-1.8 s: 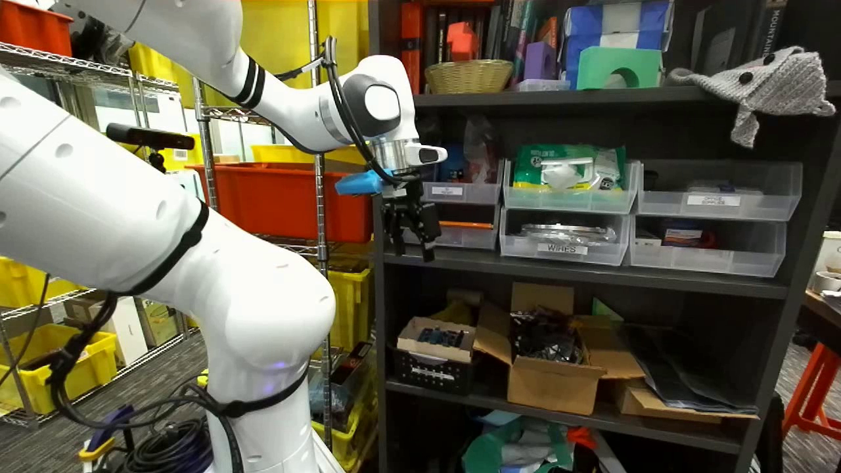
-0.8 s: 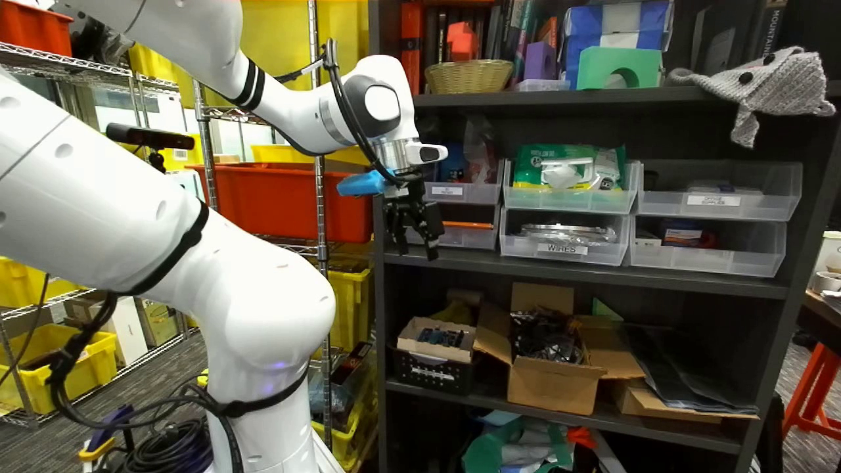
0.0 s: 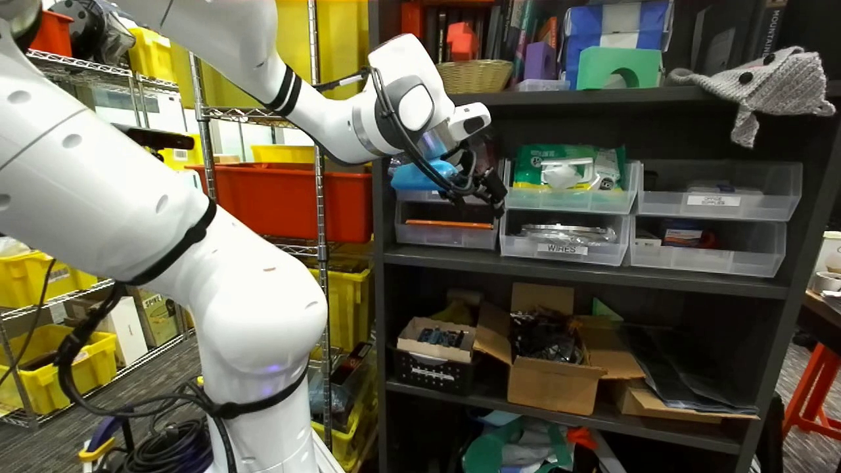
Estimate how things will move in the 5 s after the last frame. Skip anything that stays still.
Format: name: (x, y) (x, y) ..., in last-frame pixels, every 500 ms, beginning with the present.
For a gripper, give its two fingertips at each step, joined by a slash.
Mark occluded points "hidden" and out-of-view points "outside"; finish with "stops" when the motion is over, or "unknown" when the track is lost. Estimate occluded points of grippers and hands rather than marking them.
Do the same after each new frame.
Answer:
gripper: (500, 217)/(467, 214) (539, 207)/(497, 211) (545, 206)/(503, 210) (538, 192)/(496, 202) (542, 174)/(499, 189) (541, 175)/(498, 189) (514, 189)/(473, 195) (538, 182)/(494, 183) (554, 173)/(510, 174) (563, 172)/(520, 177) (571, 168)/(528, 173)

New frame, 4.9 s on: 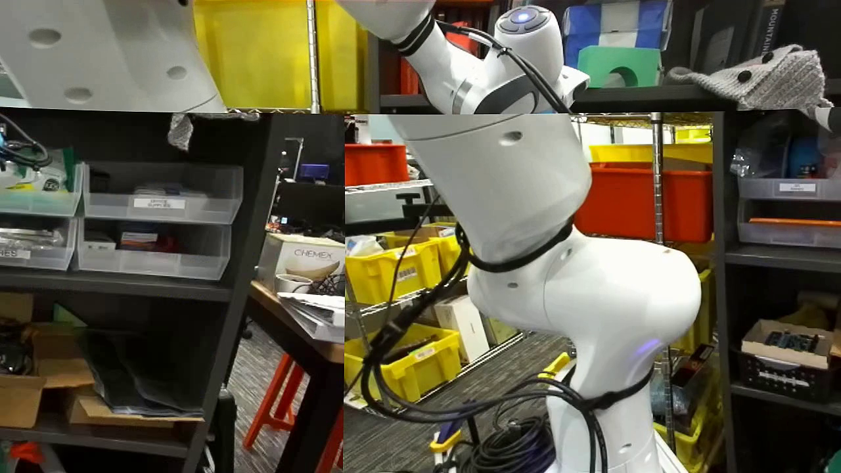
white wet wipe: hidden (561, 175) (561, 175) (562, 174) (563, 173) (563, 172) hidden hidden hidden (565, 116) (559, 99)
gripper: (569, 169)/(527, 175) (568, 168)/(526, 174) (568, 170)/(527, 175) (563, 179)/(540, 181) (554, 181)/(553, 181) (559, 183)/(558, 183) (569, 184)/(568, 184) (579, 183)/(578, 183) (587, 162)/(586, 162) (558, 147)/(557, 147) (534, 117)/(533, 118)

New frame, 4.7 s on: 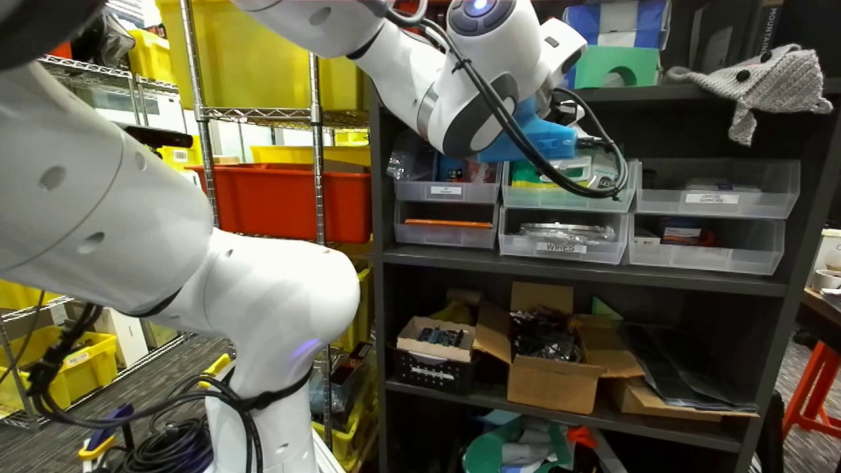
white wet wipe: (565, 116) (556, 90) (547, 68) (537, 68) (528, 67) (520, 73) (515, 66) (514, 69) (512, 74) (510, 78) (497, 92)
gripper: (546, 138)/(545, 138) (530, 109)/(529, 109) (514, 86)/(513, 86) (507, 86)/(507, 86) (501, 82)/(500, 82) (496, 93)/(495, 93) (490, 86)/(489, 87) (488, 87)/(488, 88) (485, 101)/(484, 101) (483, 97)/(482, 97) (473, 106)/(473, 106)

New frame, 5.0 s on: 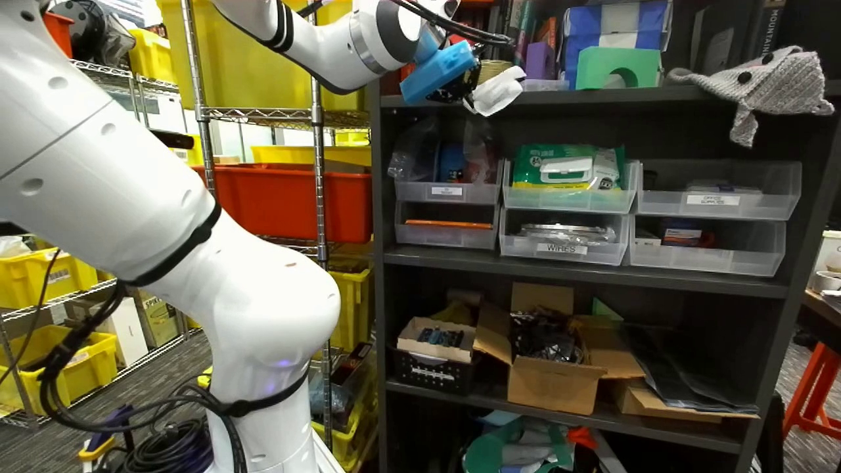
white wet wipe: (497, 92) (494, 97) (492, 102) (498, 102) (521, 92) (536, 90) (552, 88) (558, 89) (532, 102) (506, 116) (499, 113)
gripper: (473, 106)/(473, 106) (473, 106)/(472, 107) (470, 108)/(470, 109) (474, 103)/(474, 104) (490, 98)/(489, 98) (517, 98)/(516, 99) (533, 95)/(532, 95) (527, 91)/(526, 91) (499, 92)/(498, 93) (473, 113)/(472, 114) (461, 120)/(460, 120)

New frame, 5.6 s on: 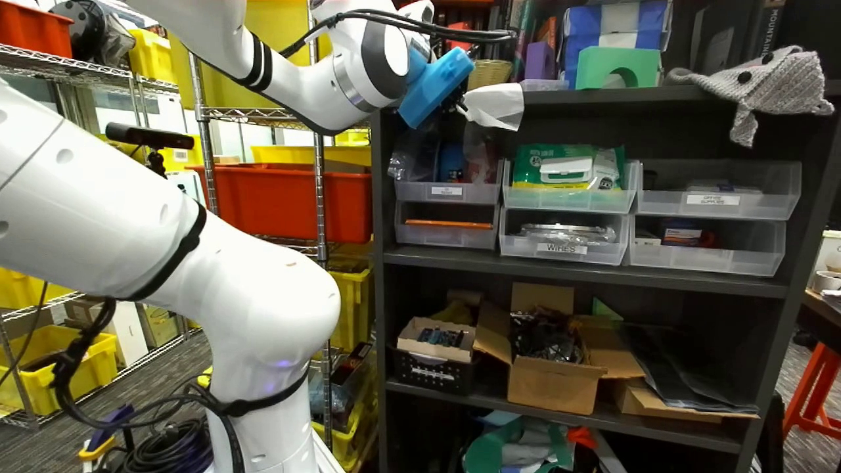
white wet wipe: (495, 105) (501, 95) (527, 75) (561, 57) (595, 43) (609, 50) (620, 59) (625, 71) (615, 83) (598, 99) (581, 108)
gripper: (466, 110)/(465, 111) (478, 83)/(477, 84) (502, 60)/(501, 61) (536, 39)/(535, 40) (571, 19)/(570, 20) (591, 26)/(589, 27) (600, 31)/(599, 32) (604, 45)/(602, 45) (597, 55)/(595, 55) (575, 81)/(574, 81) (566, 85)/(565, 85)

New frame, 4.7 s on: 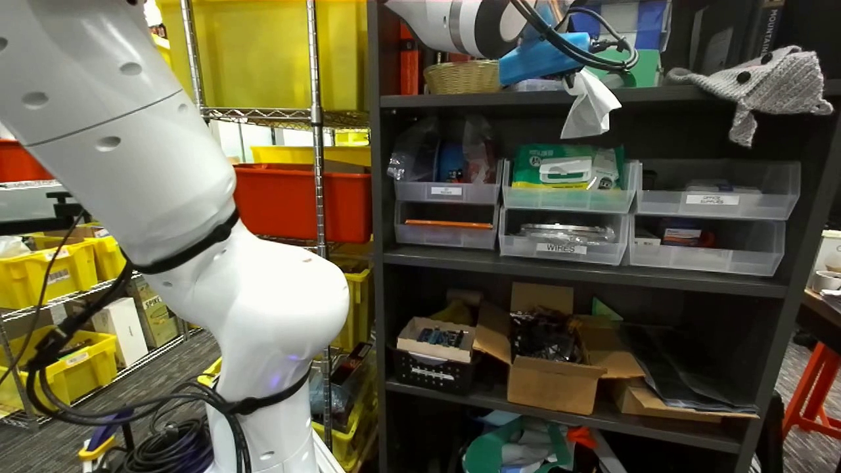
white wet wipe: (590, 106) (574, 109) (557, 112) (538, 113) (519, 116) (503, 122) (490, 135) (491, 146) (519, 125) (549, 101) (570, 84)
gripper: (572, 85)/(570, 85) (556, 87)/(555, 88) (535, 90)/(534, 91) (515, 95)/(514, 95) (502, 94)/(501, 95) (488, 107)/(487, 107) (471, 118)/(471, 118) (469, 130)/(468, 131) (518, 116)/(517, 117) (548, 88)/(547, 88) (548, 54)/(547, 54)

